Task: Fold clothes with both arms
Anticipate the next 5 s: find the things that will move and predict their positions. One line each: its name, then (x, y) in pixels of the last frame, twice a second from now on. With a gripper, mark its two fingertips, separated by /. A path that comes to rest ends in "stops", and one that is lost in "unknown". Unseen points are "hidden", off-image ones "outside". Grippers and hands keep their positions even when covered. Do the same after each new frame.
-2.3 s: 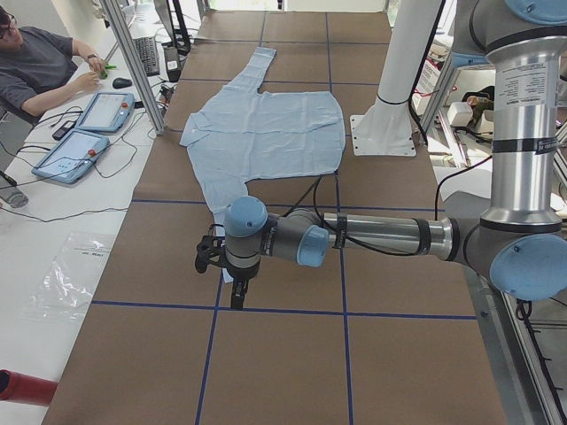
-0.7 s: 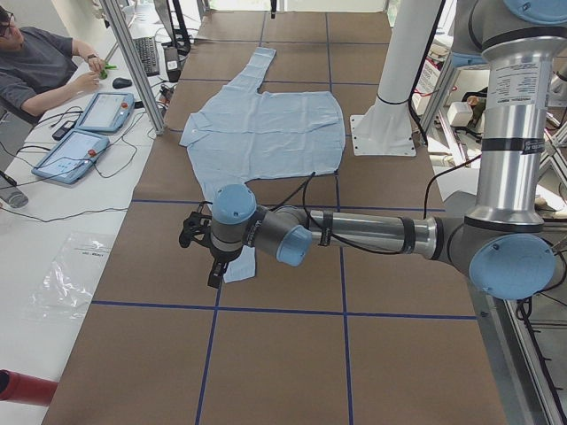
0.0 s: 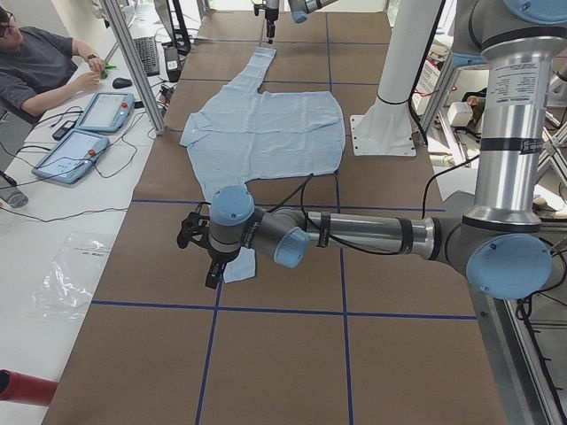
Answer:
robot's right gripper: (271, 45)/(269, 38) (272, 51)/(270, 45) (273, 54)/(271, 49) (272, 54)/(271, 52) (268, 52)/(267, 51) (262, 44)/(262, 44) (252, 44)/(252, 44) (239, 58)/(239, 58) (229, 79)/(229, 79) (230, 101)/(230, 101) (236, 115)/(236, 115)

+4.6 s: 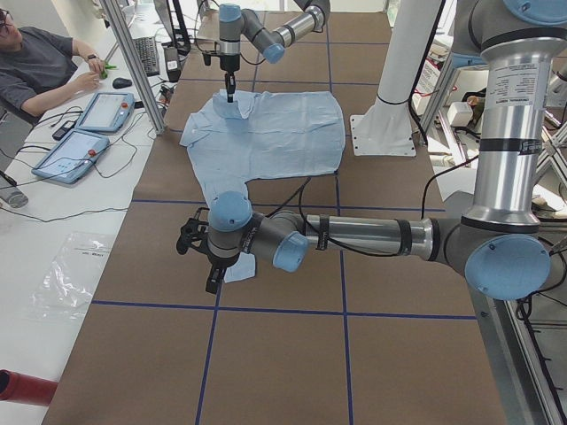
small green tool: (107, 69) (107, 69) (107, 69) (107, 69) (107, 69) (107, 69) (107, 69) (107, 69) (110, 68) (119, 67) (119, 67)
robot's left gripper: (214, 287)/(226, 258) (214, 288)/(226, 259) (214, 288)/(226, 259) (212, 287)/(224, 258) (210, 284)/(221, 256) (213, 274)/(219, 246) (229, 270)/(229, 244) (228, 279)/(228, 257) (229, 280)/(230, 261) (231, 285)/(232, 270) (231, 285)/(232, 273)
robot's right gripper: (231, 103)/(230, 103) (236, 116)/(236, 116) (240, 126)/(240, 126) (243, 140)/(242, 138) (243, 145)/(240, 136) (244, 129)/(243, 118) (249, 95)/(247, 84) (260, 70)/(257, 61) (263, 67)/(260, 58) stops

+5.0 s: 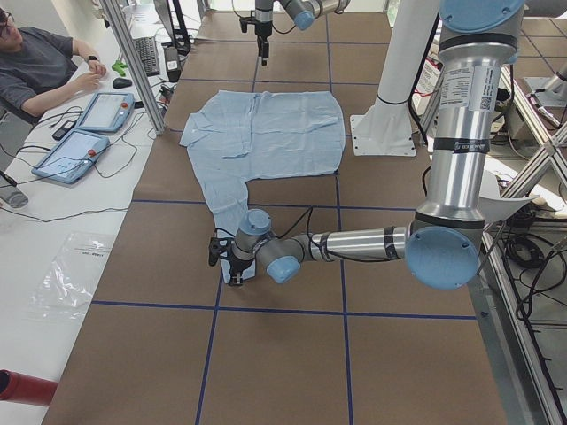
robot's left gripper: (231, 285)/(232, 272) (231, 278)/(231, 276) (231, 280)/(231, 274) (231, 284)/(231, 269) (230, 284)/(231, 269) (230, 284)/(230, 272) (229, 282)/(230, 274) (228, 272)/(228, 272) (222, 237)/(222, 237) (211, 183)/(211, 182) (214, 136)/(214, 136)
robot's right gripper: (264, 66)/(261, 57) (264, 66)/(261, 57) (265, 66)/(261, 58) (265, 67)/(262, 58) (265, 67)/(262, 58) (265, 67)/(262, 58) (265, 67)/(262, 58) (265, 67)/(262, 58) (268, 66)/(265, 57) (275, 59)/(272, 50) (279, 50)/(277, 43)

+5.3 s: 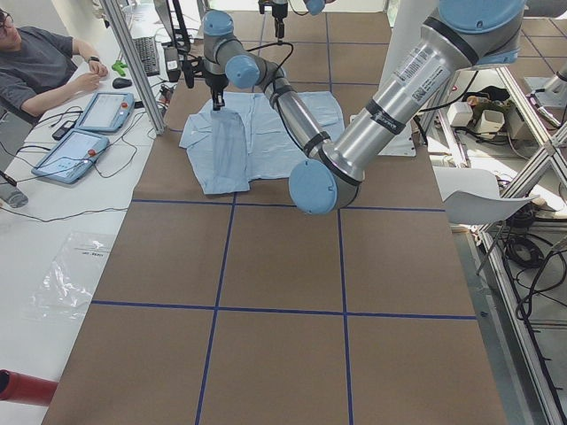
robot's left gripper: (217, 109)/(217, 109) (223, 74)/(223, 74) (225, 70)/(225, 70) (222, 72)/(222, 72) (233, 86)/(233, 85) (251, 100)/(251, 99) (262, 99)/(257, 89) (264, 107)/(257, 91) (276, 125)/(271, 107) (287, 132)/(284, 114) (289, 131)/(286, 113)
robot's right gripper: (280, 46)/(278, 38) (279, 43)/(277, 36) (279, 43)/(277, 35) (278, 43)/(277, 35) (279, 43)/(277, 35) (278, 44)/(276, 36) (276, 44)/(275, 37) (277, 49)/(276, 43) (287, 68)/(286, 61) (300, 84)/(300, 75) (315, 93)/(314, 84)

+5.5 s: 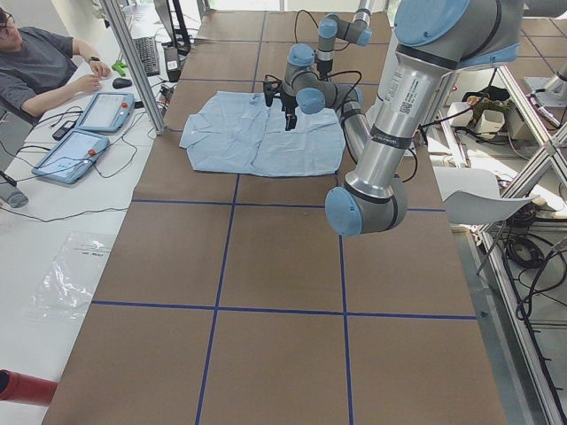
robot's left gripper: (287, 130)/(284, 112) (285, 130)/(282, 113) (284, 130)/(281, 113) (285, 138)/(282, 122) (305, 161)/(300, 147) (326, 173)/(321, 161) (329, 175)/(326, 166) (333, 175)/(330, 166) (334, 175)/(331, 168) (333, 172)/(333, 171) (332, 166)/(332, 166)

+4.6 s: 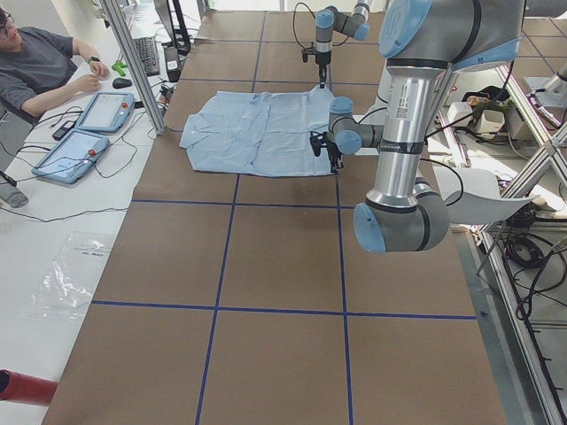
light blue shirt: (264, 133) (263, 132) (261, 131) (253, 131) (245, 130) (241, 130) (237, 130) (233, 129) stops
robot's left gripper: (333, 172)/(333, 171) (332, 165)/(332, 165) (330, 157)/(330, 157) (311, 142)/(311, 142) (298, 138)/(298, 138) (278, 131)/(278, 131) (243, 131)/(243, 131) (221, 144)/(221, 144) (209, 152)/(209, 152) (202, 159)/(202, 159) (200, 164)/(200, 164)
robot's right gripper: (322, 89)/(322, 88) (321, 87)/(321, 87) (316, 80)/(316, 80) (305, 71)/(305, 71) (287, 63)/(287, 63) (270, 66)/(270, 66) (251, 63)/(251, 63) (236, 70)/(236, 70) (228, 74)/(228, 74) (224, 76)/(224, 76) (224, 77)/(224, 77)

